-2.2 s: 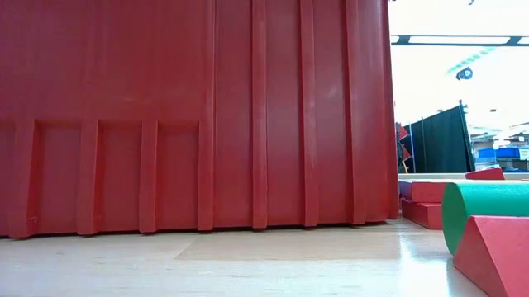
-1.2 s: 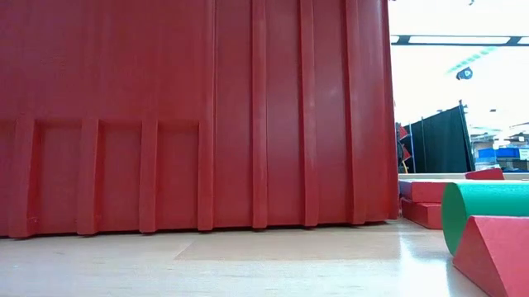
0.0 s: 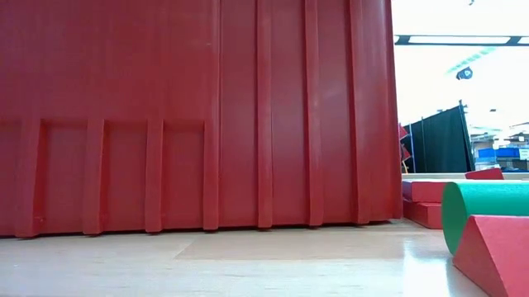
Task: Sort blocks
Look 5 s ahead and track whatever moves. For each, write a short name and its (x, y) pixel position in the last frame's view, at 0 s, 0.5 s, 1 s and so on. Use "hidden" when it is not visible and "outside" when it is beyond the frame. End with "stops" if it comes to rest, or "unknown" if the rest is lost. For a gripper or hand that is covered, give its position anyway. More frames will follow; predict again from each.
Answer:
red plastic bin: (199, 116) (199, 116) (199, 116) (199, 116) (198, 116) (193, 116) (192, 116) (186, 117) stops

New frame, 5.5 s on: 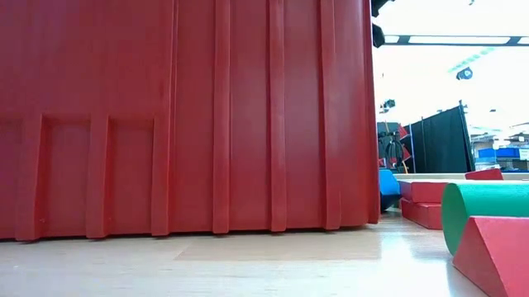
red plastic bin: (183, 117) (187, 117) (190, 117) (190, 117) (190, 117) (190, 117) (190, 117) (190, 117) (190, 117) (194, 116) (195, 116)

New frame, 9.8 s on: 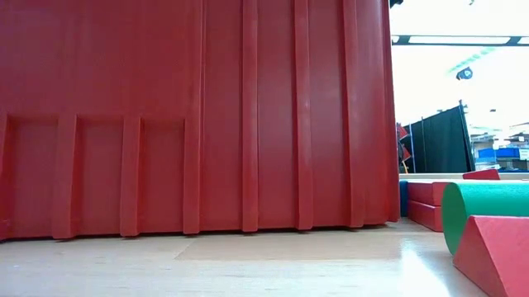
red plastic bin: (195, 116) (195, 116) (195, 116) (196, 116) (183, 116) (180, 116) (188, 116) (197, 116) (203, 117) stops

